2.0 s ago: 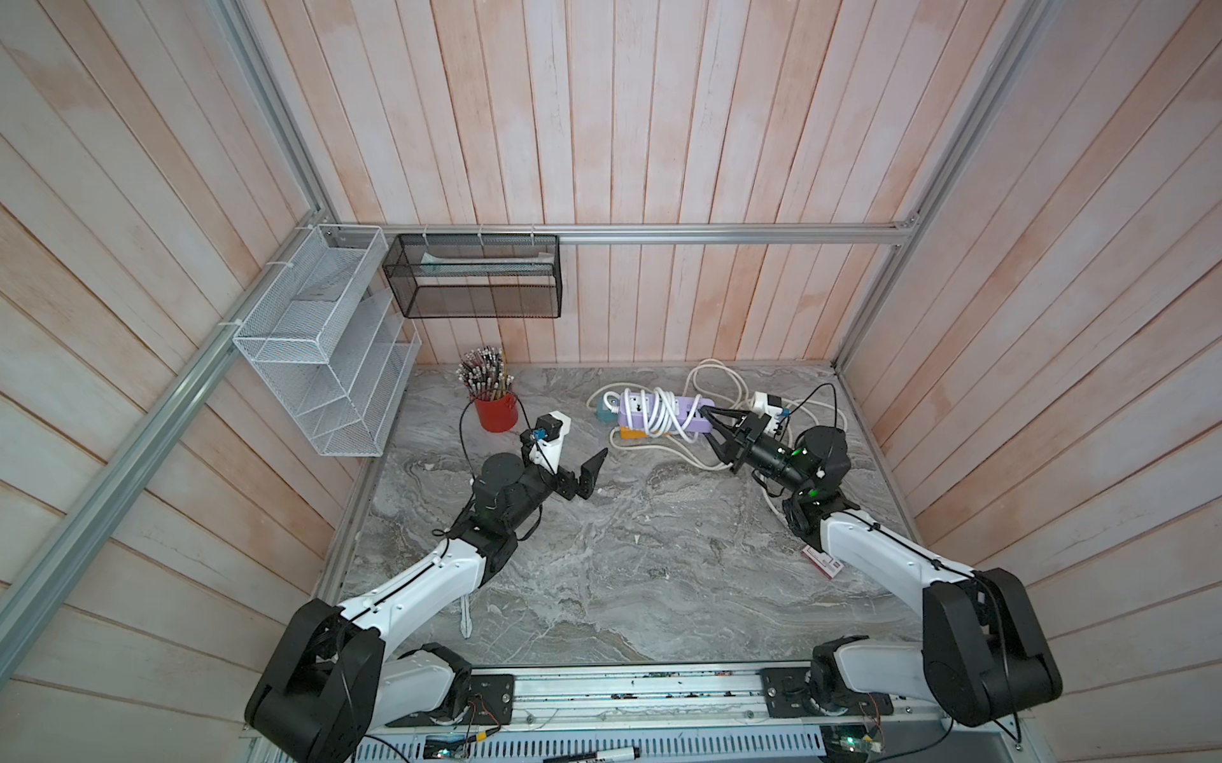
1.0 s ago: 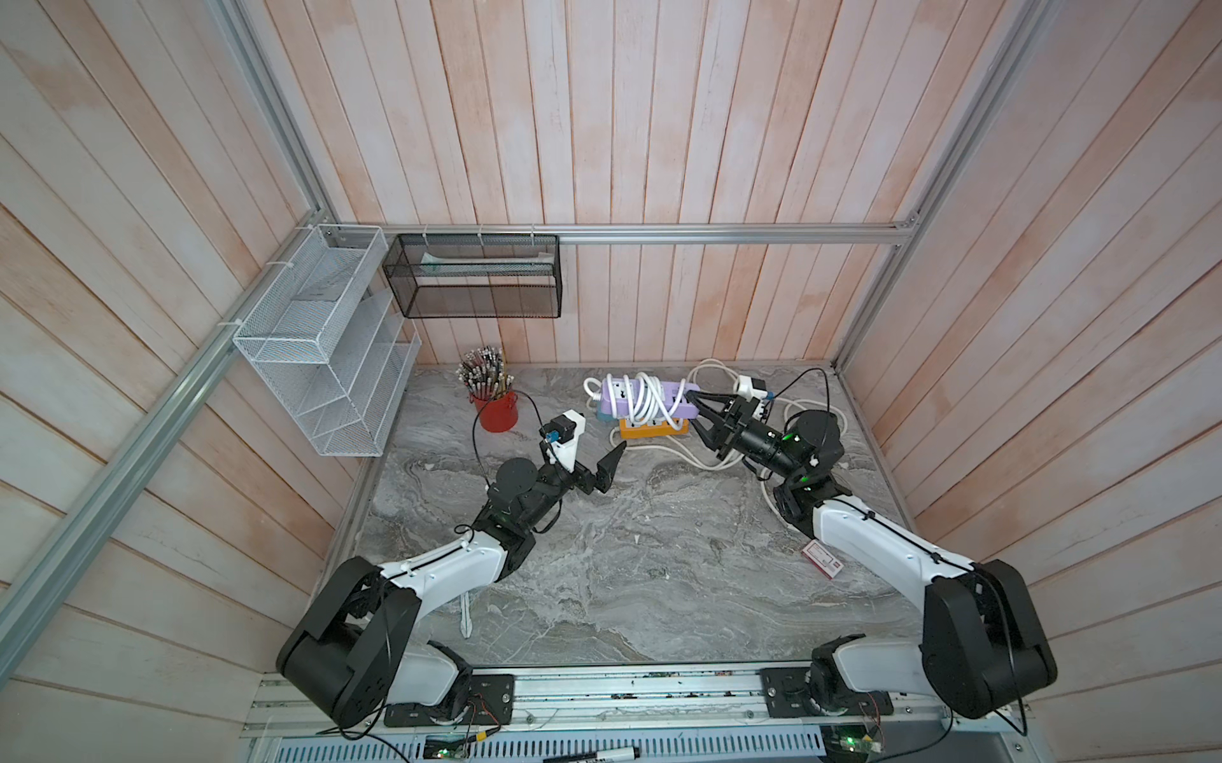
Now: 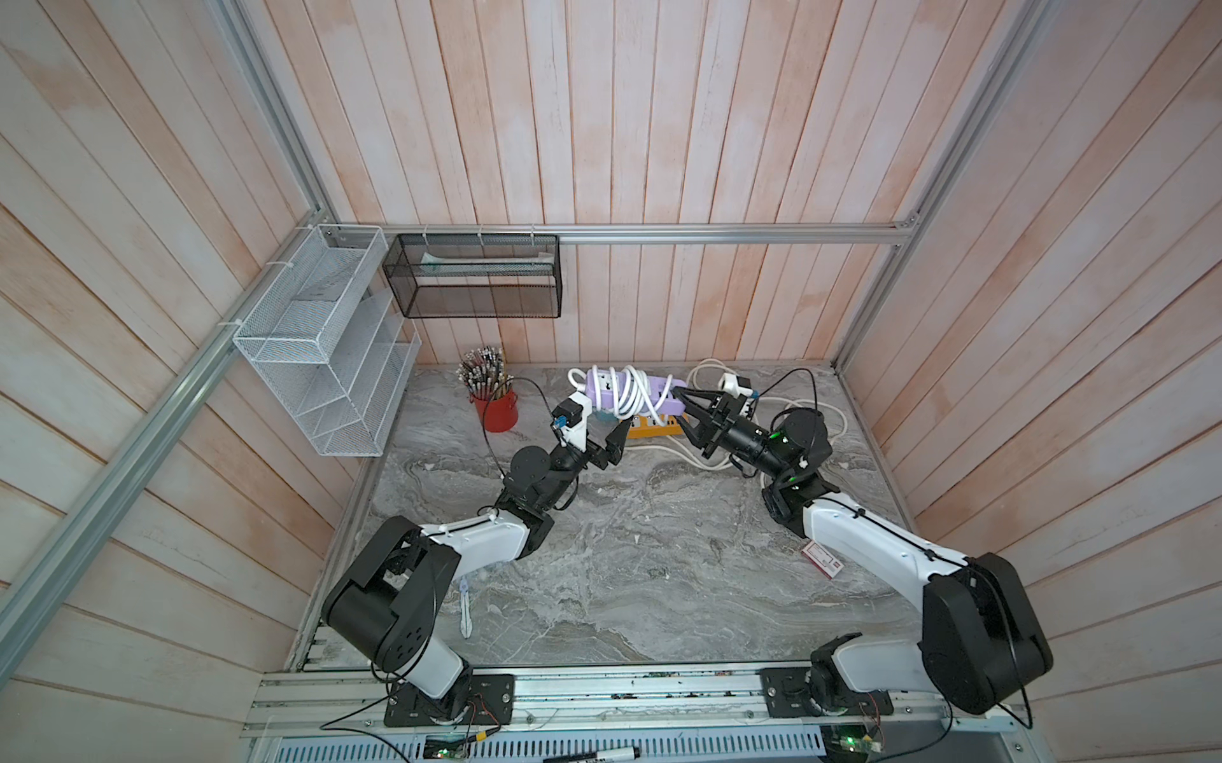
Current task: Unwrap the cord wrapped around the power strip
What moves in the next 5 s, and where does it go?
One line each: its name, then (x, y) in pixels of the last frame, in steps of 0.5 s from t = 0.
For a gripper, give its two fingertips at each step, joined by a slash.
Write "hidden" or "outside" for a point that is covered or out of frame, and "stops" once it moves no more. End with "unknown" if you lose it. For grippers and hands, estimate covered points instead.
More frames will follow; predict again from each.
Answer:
purple power strip: (636, 393) (630, 386) (622, 380) (613, 382) (606, 386) (602, 387) (603, 392) (610, 403) (617, 416) stops
white cord of the purple power strip: (624, 391) (618, 384) (610, 378) (600, 379) (592, 384) (589, 384) (589, 388) (595, 398) (602, 408) stops
robot's left gripper: (596, 394)/(633, 415) (599, 387)/(628, 402) (586, 393)/(624, 411) (576, 386)/(617, 402) (566, 379)/(606, 392) (580, 382)/(588, 385) (567, 377)/(577, 380) (556, 372)/(566, 376) (551, 366)/(561, 370) (550, 363)/(560, 368) (562, 366)/(571, 371)
robot's right gripper: (673, 391)/(667, 403) (666, 391)/(660, 404) (661, 382)/(653, 394) (654, 381)/(646, 394) (645, 386)/(636, 400) (643, 386)/(634, 399) (640, 388)/(632, 402) (653, 395)/(647, 408) (654, 409)/(651, 421) stops

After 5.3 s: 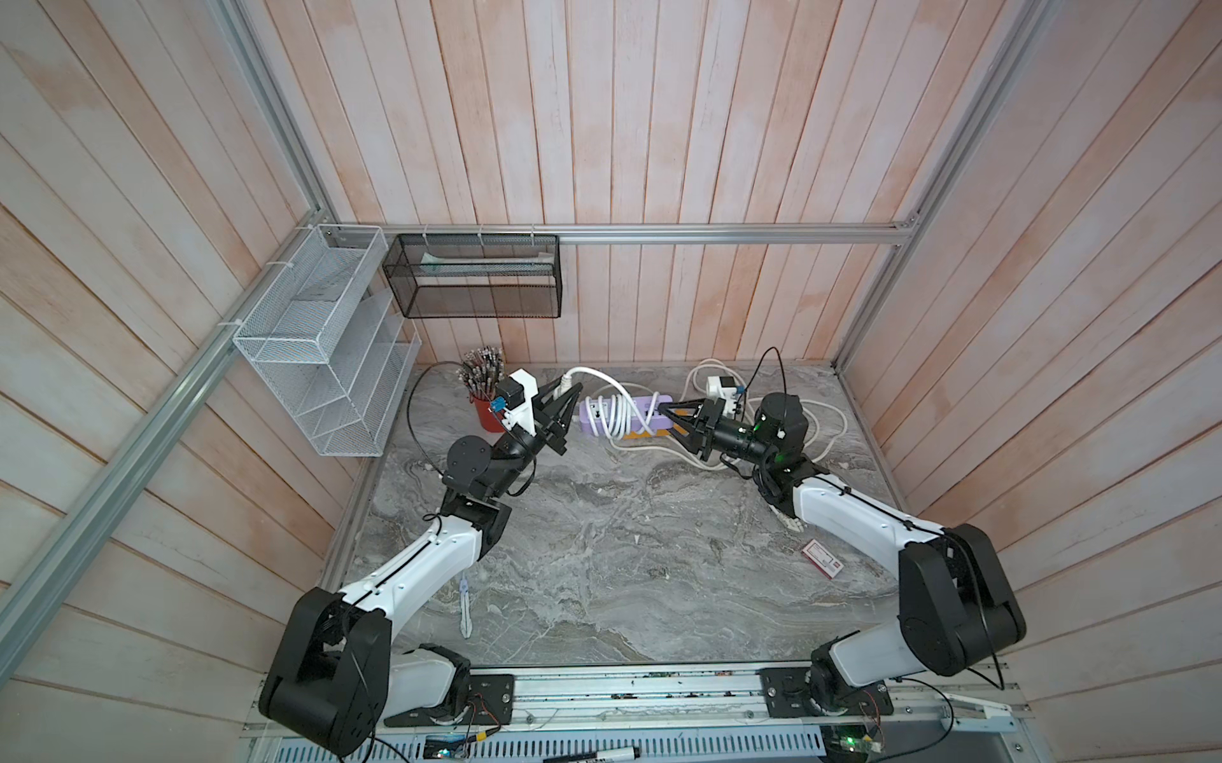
purple power strip: (626, 414) (634, 397) (640, 377) (645, 363) (646, 378) (647, 392) (643, 417) (638, 445) (643, 461) (658, 423) (674, 376)
white cord of the purple power strip: (611, 406) (621, 399) (626, 384) (630, 374) (629, 383) (628, 393) (626, 410) (624, 430) (625, 439) (637, 411) (650, 377)
robot's left gripper: (571, 379)/(581, 385) (587, 405)/(596, 412) (594, 430)/(602, 435) (583, 440)/(592, 443) (577, 425)/(586, 428) (576, 386)/(584, 389) (565, 363)/(574, 366) (561, 340)/(571, 344) (556, 328)/(565, 332) (567, 366)/(576, 370) (587, 417)/(595, 421)
robot's right gripper: (660, 406)/(660, 417) (668, 391)/(666, 402) (679, 361)/(676, 371) (682, 358)/(679, 368) (690, 355)/(685, 366) (688, 381)/(682, 392) (677, 408)/(673, 419) (670, 438)/(670, 448) (674, 448)/(675, 458) (681, 427)/(681, 437) (711, 353)/(707, 362)

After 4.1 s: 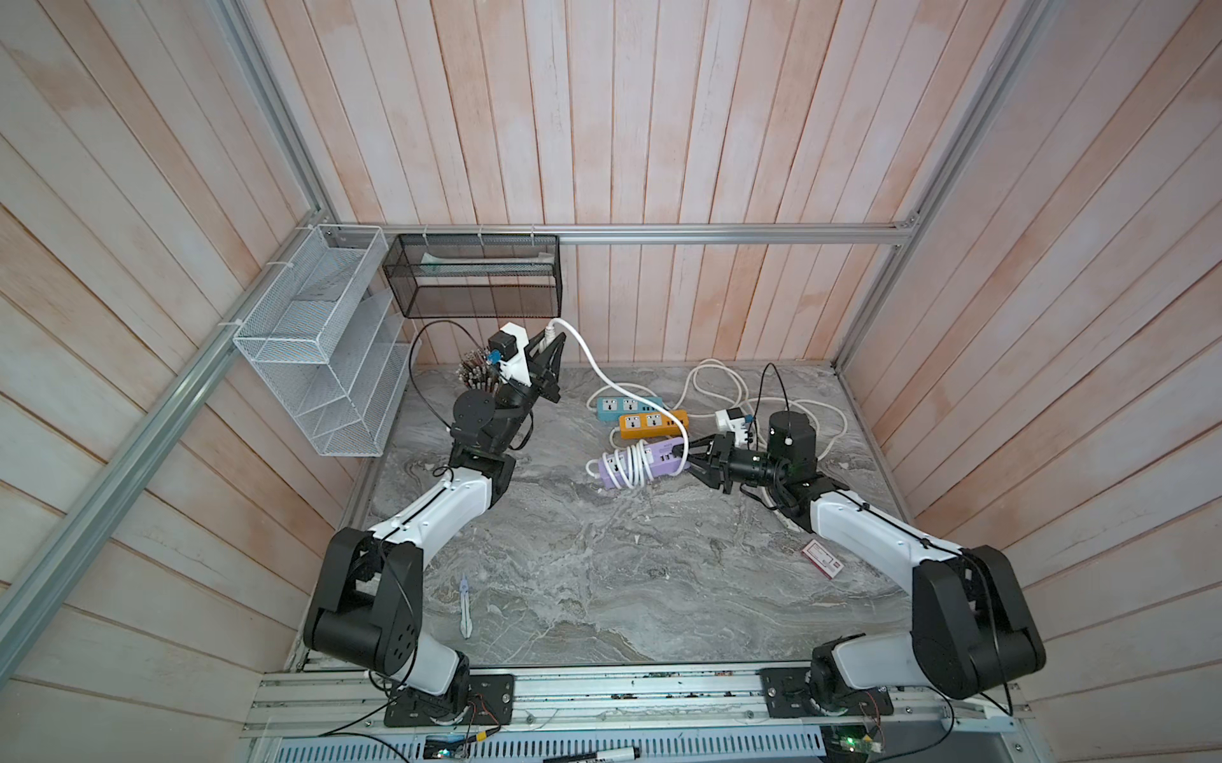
purple power strip: (645, 462) (662, 414) (678, 366) (691, 330) (698, 319) (692, 321) (673, 328) (656, 336) (640, 345) (625, 355) (614, 354)
white cord of the purple power strip: (626, 439) (639, 404) (653, 370) (663, 343) (667, 335) (664, 340) (654, 345) (643, 350) (629, 356) (616, 362) (609, 361)
robot's left gripper: (553, 331)/(563, 335) (575, 379)/(584, 384) (588, 423)/(596, 427) (569, 435)/(578, 435) (536, 446)/(578, 436) (533, 445)/(572, 432) (541, 425)/(581, 418) (594, 380)/(633, 392) (634, 359)/(671, 375) (643, 347)/(680, 364) (681, 373)/(715, 395)
robot's right gripper: (674, 449)/(676, 459) (685, 413)/(684, 423) (714, 346)/(709, 355) (724, 334)/(719, 344) (734, 321)/(728, 330) (733, 322)/(728, 332) (731, 323)/(725, 333) (690, 342)/(682, 353) (674, 354)/(665, 365) (660, 359)/(651, 371) (655, 348)/(645, 360)

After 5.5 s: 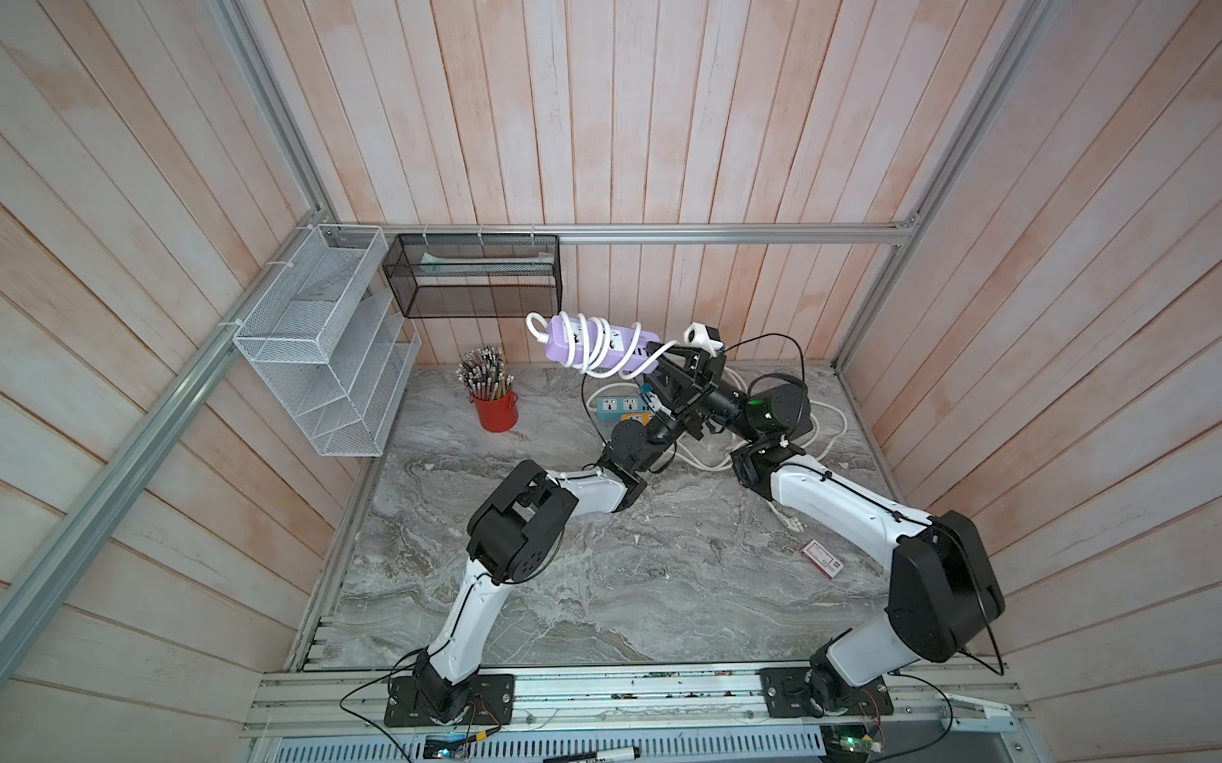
purple power strip: (605, 347) (616, 351) (627, 401) (647, 433) (656, 402) (665, 372) (672, 353) (668, 389) (659, 439) (661, 462) (674, 449)
white cord of the purple power strip: (605, 355) (609, 361) (609, 398) (619, 422) (630, 408) (642, 393) (648, 384) (633, 401) (619, 424) (618, 433) (622, 436)
robot's left gripper: (710, 376)/(715, 379) (666, 377)/(668, 378) (603, 352)/(605, 352) (593, 338)/(595, 339) (593, 373)/(595, 374) (616, 421)/(618, 422) (616, 427)/(617, 427) (597, 369)/(599, 369) (586, 323)/(588, 323) (585, 325)/(587, 326) (580, 357)/(582, 358)
robot's right gripper: (647, 346)/(637, 358) (661, 343)/(652, 355) (663, 399)/(658, 412) (689, 431)/(687, 442) (703, 420)/(702, 430) (707, 385)/(703, 395) (712, 352)/(703, 362) (708, 386)/(702, 396) (694, 430)/(692, 440) (688, 459)/(690, 469) (705, 446)/(706, 456)

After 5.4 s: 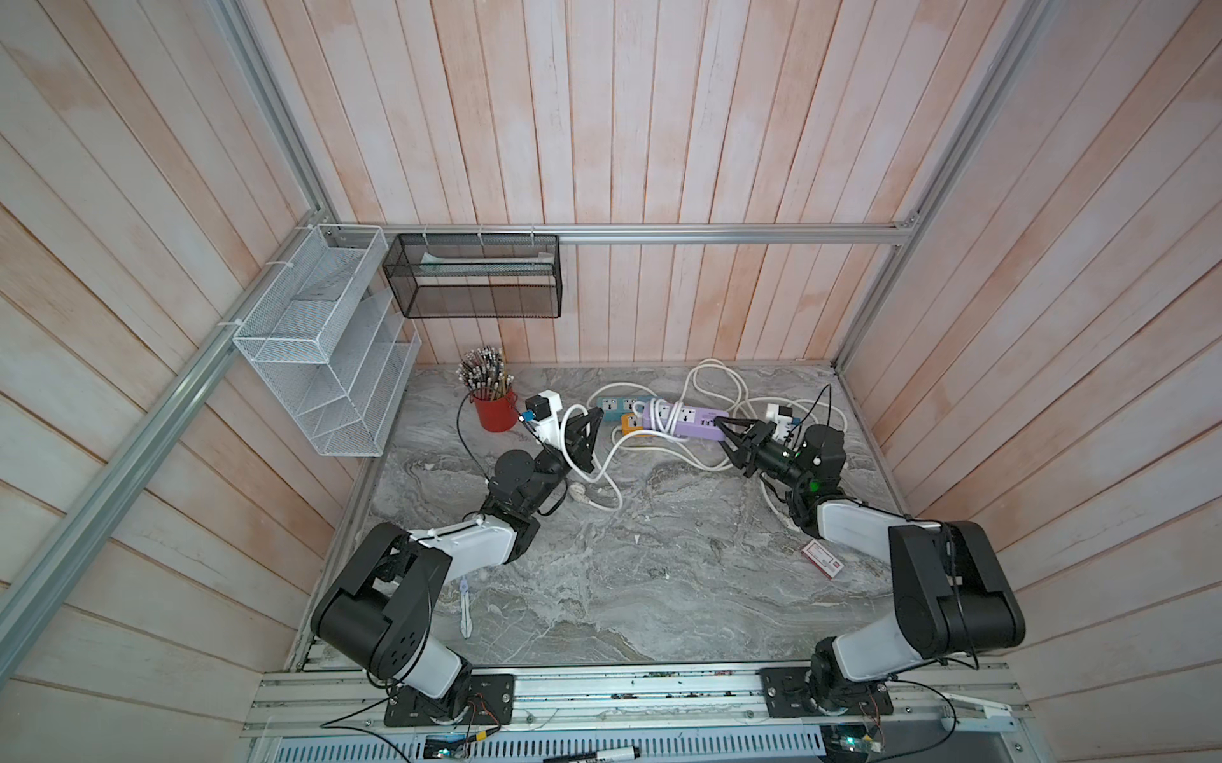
purple power strip: (685, 420) (694, 371) (697, 353) (703, 351) (719, 337) (717, 337) (704, 341) (695, 338) (690, 339) (683, 380) (676, 427)
white cord of the purple power strip: (634, 441) (644, 416) (649, 399) (651, 391) (667, 389) (685, 392) (675, 395) (668, 391) (661, 390) (642, 403) (624, 419)
robot's left gripper: (600, 411)/(602, 412) (622, 445)/(623, 446) (614, 429)/(615, 430) (597, 403)/(626, 413) (570, 411)/(606, 426) (568, 411)/(606, 423) (662, 400)/(688, 427) (684, 401)/(711, 425) (688, 401)/(690, 402) (617, 369)/(619, 370) (600, 351)/(601, 352)
robot's right gripper: (716, 419)/(714, 429) (729, 372)/(723, 381) (734, 356)/(726, 365) (742, 357)/(733, 365) (760, 342)/(751, 351) (758, 340)/(750, 349) (742, 344)/(735, 353) (735, 341)/(727, 350) (731, 341)/(723, 350) (727, 361)/(720, 370) (712, 424)/(709, 434)

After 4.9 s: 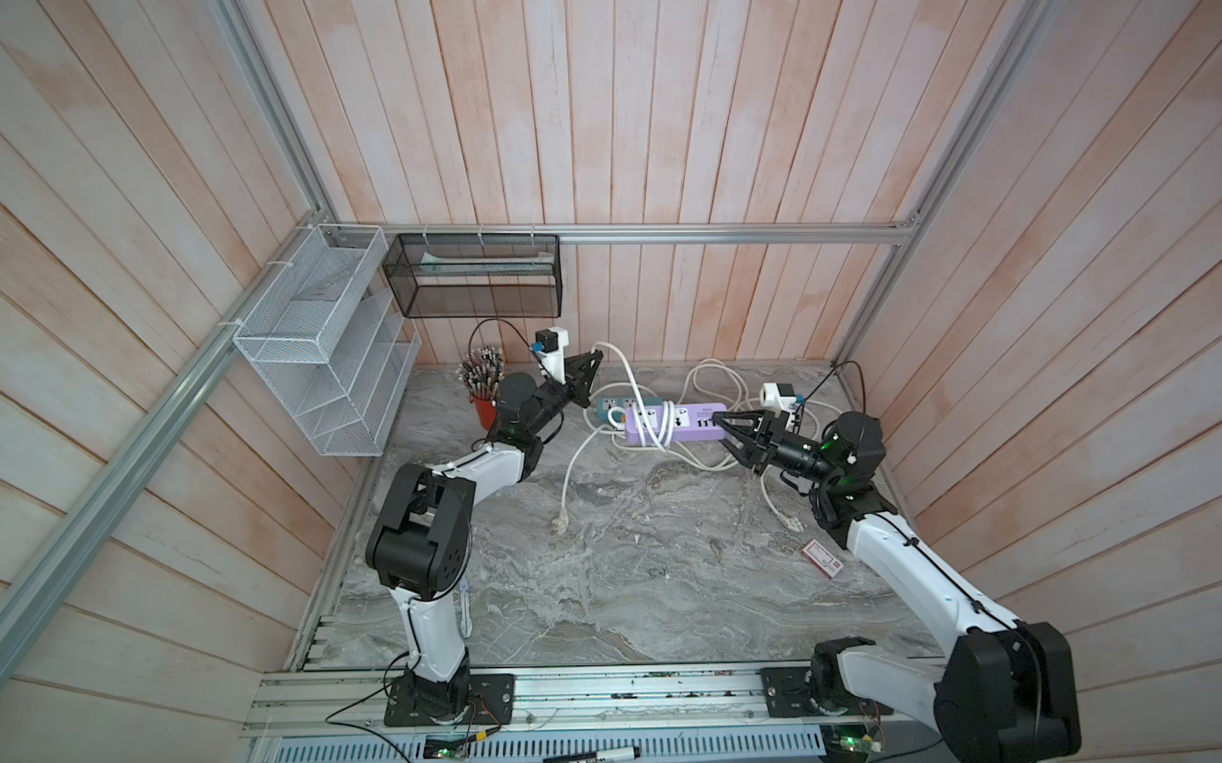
purple power strip: (676, 423) (674, 441) (676, 450) (706, 419) (728, 359) (721, 333) (716, 362) (719, 363) (723, 359) (715, 351) (703, 351)
white cord of the purple power strip: (624, 418) (622, 423) (622, 423) (648, 423) (671, 402) (667, 386) (657, 396) (668, 403) (672, 404) (667, 403) (661, 402)
robot's left gripper: (599, 353)/(601, 354) (599, 345)/(601, 345) (593, 341)/(595, 342) (590, 381)/(592, 382) (600, 433)/(602, 434) (614, 444)/(615, 444) (597, 393)/(607, 395) (552, 413)/(587, 412) (552, 399)/(588, 404) (651, 398)/(680, 427) (668, 397)/(701, 425)
robot's right gripper: (714, 417)/(710, 427) (710, 432)/(708, 441) (711, 442)/(710, 452) (735, 429)/(734, 440) (760, 362)/(754, 371) (759, 336)/(750, 345) (757, 363)/(750, 372) (759, 364)/(753, 373) (765, 359)/(759, 368) (755, 352)/(749, 361) (745, 350)/(738, 359)

